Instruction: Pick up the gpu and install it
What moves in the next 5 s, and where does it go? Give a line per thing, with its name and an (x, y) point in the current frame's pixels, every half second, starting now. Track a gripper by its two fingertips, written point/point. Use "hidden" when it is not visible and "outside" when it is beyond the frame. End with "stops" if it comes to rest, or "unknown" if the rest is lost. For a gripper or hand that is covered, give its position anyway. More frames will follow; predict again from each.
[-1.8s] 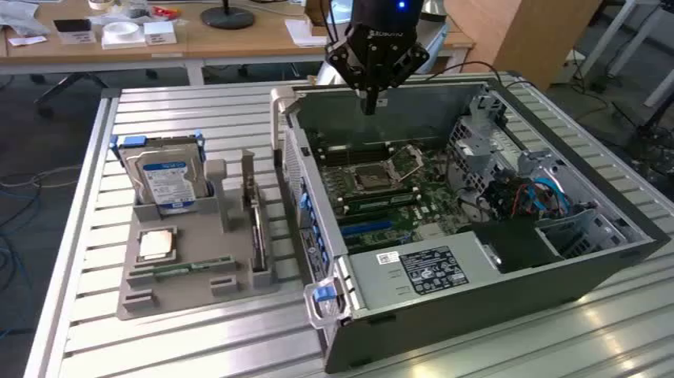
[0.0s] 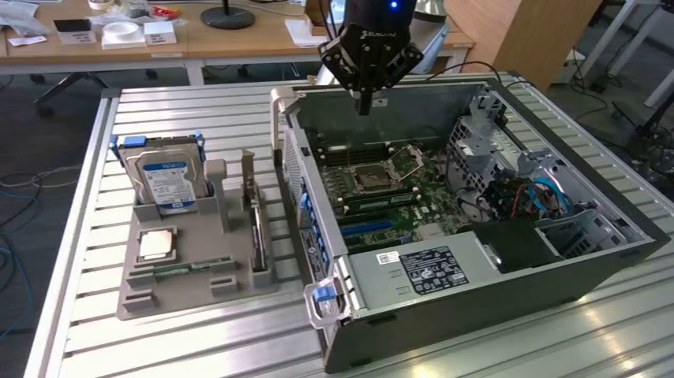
gripper: (362, 112)/(361, 112) (356, 113)/(355, 113) (350, 113)/(349, 113) (345, 114)/(345, 114) (341, 114)/(340, 114) (337, 114)/(336, 114) (333, 115)/(332, 115) (329, 115)/(328, 115) (325, 115)/(324, 115) (321, 115)/(321, 115) (317, 116)/(317, 116)

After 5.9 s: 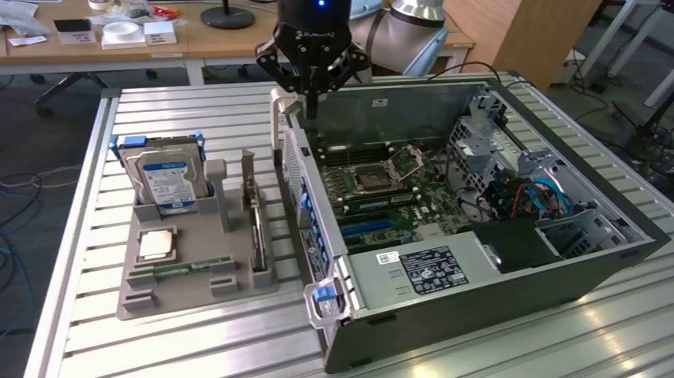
gripper: (310, 116)/(310, 116) (307, 116)/(306, 116) (302, 117)/(302, 117) (296, 117)/(296, 117) (291, 118)/(290, 118) (286, 118)/(286, 118) (282, 118)/(281, 118) (277, 119)/(277, 119) (273, 119)/(273, 119) stops

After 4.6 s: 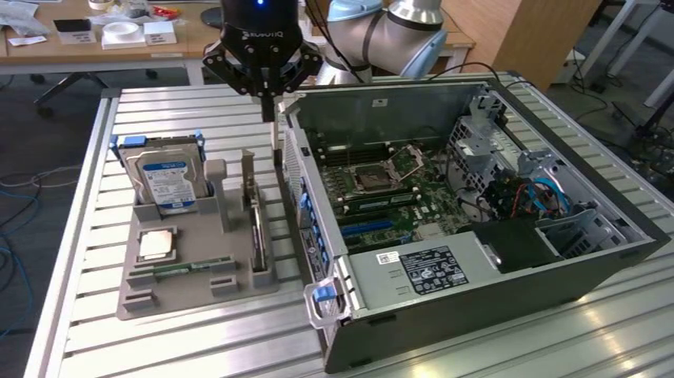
gripper: (269, 119)/(268, 119) (268, 119)/(268, 119) (267, 119)/(266, 119) (264, 120)/(264, 120) (262, 120)/(261, 120) (259, 120)/(259, 120) (257, 120)/(256, 120) (255, 120)/(254, 120) stops

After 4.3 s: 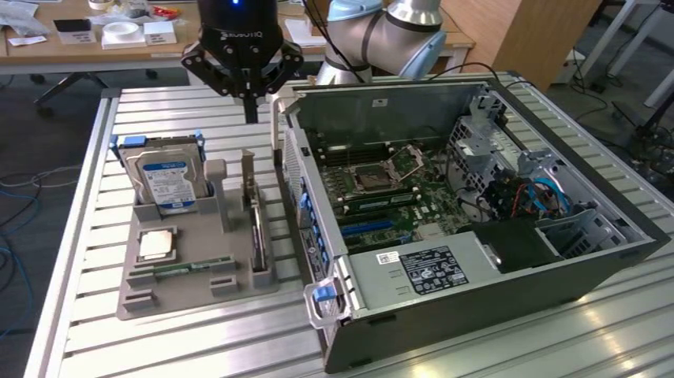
gripper: (252, 121)/(251, 121) (251, 121)/(251, 121) (251, 122)/(250, 122) (251, 122)/(250, 122) (251, 123)/(251, 123) (251, 125)/(250, 125) (249, 128)/(249, 128) (246, 131)/(246, 131) (244, 134)/(244, 134) (243, 138)/(243, 138) (242, 142)/(241, 142)

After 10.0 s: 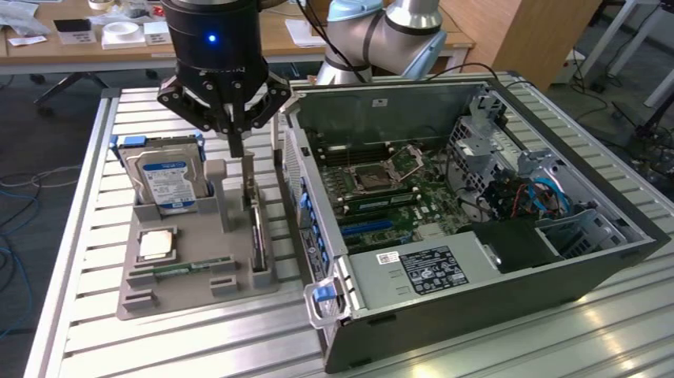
gripper: (238, 154)/(238, 154) (238, 155)/(238, 155) (238, 156)/(238, 156) (238, 157)/(238, 157) (239, 158)/(238, 158) (239, 159)/(238, 159) (239, 159)/(238, 159) (239, 159)/(238, 159) (244, 158)/(233, 159) (252, 157)/(224, 159) (252, 160)/(225, 162)

